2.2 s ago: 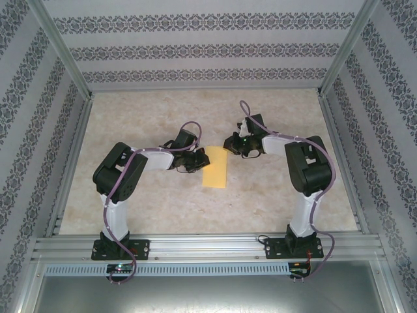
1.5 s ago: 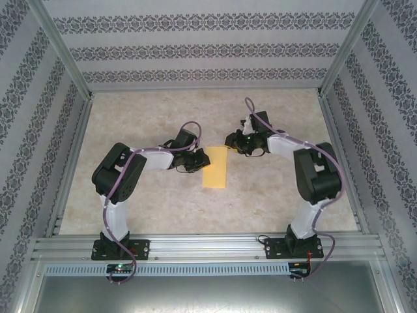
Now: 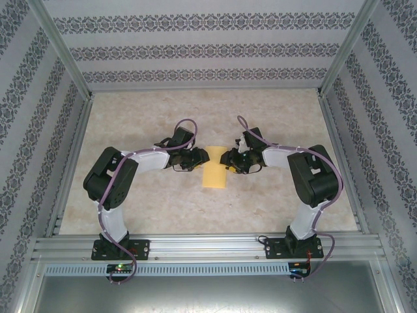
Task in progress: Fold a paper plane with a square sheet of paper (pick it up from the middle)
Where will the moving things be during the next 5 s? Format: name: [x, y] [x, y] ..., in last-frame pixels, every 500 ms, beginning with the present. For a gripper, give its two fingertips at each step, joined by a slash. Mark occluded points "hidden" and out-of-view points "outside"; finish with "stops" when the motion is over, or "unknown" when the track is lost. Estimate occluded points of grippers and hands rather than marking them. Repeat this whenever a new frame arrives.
robot's left gripper: [201, 165]/[208, 161] [202, 166]/[209, 162] [203, 167]/[210, 163] [204, 166]/[211, 162] [209, 163]/[215, 159] [211, 158]/[212, 157] [212, 158]/[212, 158] [212, 158]/[212, 158] [211, 159]/[213, 158] [196, 156]/[205, 150] [193, 163]/[196, 162]
robot's right gripper: [220, 164]/[226, 168] [221, 164]/[226, 168] [220, 164]/[226, 169] [220, 164]/[226, 168] [220, 163]/[226, 168] [217, 162]/[225, 163] [204, 185]/[215, 177] [205, 183]/[213, 176] [210, 177]/[210, 177] [211, 174]/[211, 174] [217, 172]/[217, 172]

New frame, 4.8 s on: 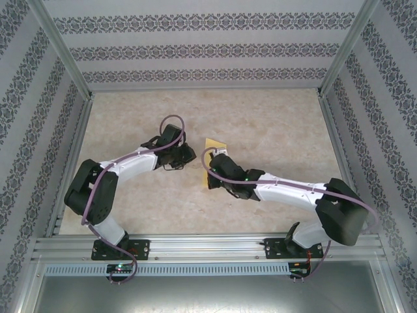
robot's left gripper: [191, 159]/[194, 157] [205, 167]/[205, 166] [208, 169]/[209, 169] [210, 174]/[211, 173] [208, 177]/[209, 177] [208, 177]/[209, 177] [209, 177]/[210, 177] [209, 177]/[210, 177] [201, 178]/[202, 177] [201, 177]/[203, 176] [203, 181]/[204, 180]
robot's right gripper: [211, 173]/[211, 173] [220, 173]/[220, 173] [224, 171]/[224, 171] [224, 172]/[224, 172] [224, 169]/[224, 169] [223, 169]/[223, 169] [224, 169]/[224, 169] [224, 170]/[224, 170] [216, 178]/[216, 178] [217, 168]/[217, 168] [217, 172]/[217, 172]

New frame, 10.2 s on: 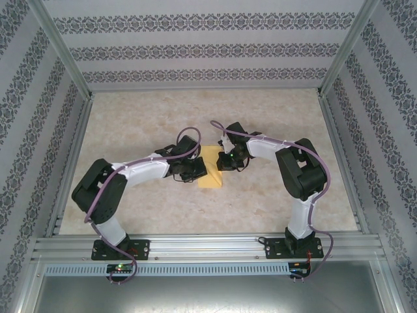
robot's left gripper: [204, 175]/[205, 175] [211, 166]/[212, 166] [212, 168]/[212, 168] [210, 171]/[210, 171] stops
robot's right gripper: [220, 170]/[220, 170] [220, 170]/[220, 170] [220, 170]/[220, 170] [220, 170]/[220, 170] [222, 159]/[227, 160] [214, 176]/[214, 176] [215, 180]/[215, 180] [216, 182]/[216, 182] [214, 184]/[215, 184] [216, 184]/[217, 184] [218, 184]/[219, 184]

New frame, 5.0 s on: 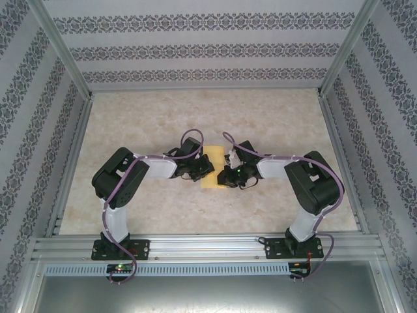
robot's left gripper: [212, 171]/[213, 171] [213, 171]/[213, 171] [213, 171]/[213, 171] [213, 171]/[213, 171] [213, 171]/[213, 171] [211, 171]/[211, 170] [205, 166]/[205, 166] [197, 161]/[198, 160] [209, 163]/[210, 163] [208, 171]/[208, 171] [208, 171]/[208, 171]
robot's right gripper: [218, 184]/[219, 184] [220, 186]/[220, 186] [225, 188]/[225, 188] [218, 173]/[218, 174] [219, 183]/[220, 183] [219, 183]/[219, 183] [219, 183]/[219, 183] [219, 184]/[219, 184] [219, 184]/[219, 184] [220, 185]/[220, 185] [211, 176]/[211, 176]

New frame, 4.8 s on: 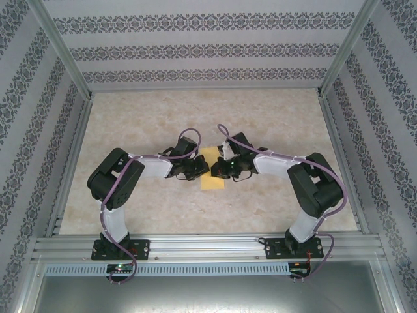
robot's left gripper: [208, 171]/[208, 171] [208, 171]/[208, 171] [207, 170]/[208, 170] [207, 170]/[208, 170] [208, 170]/[208, 170] [208, 170]/[208, 169] [208, 171]/[209, 170] [214, 177]/[215, 176] [211, 175]/[212, 175] [205, 170]/[205, 170] [193, 162]/[195, 162]
robot's right gripper: [211, 175]/[211, 175] [212, 179]/[212, 179] [211, 178]/[211, 178] [218, 183]/[218, 183] [225, 188]/[226, 188] [219, 176]/[219, 176] [218, 182]/[218, 182] stops

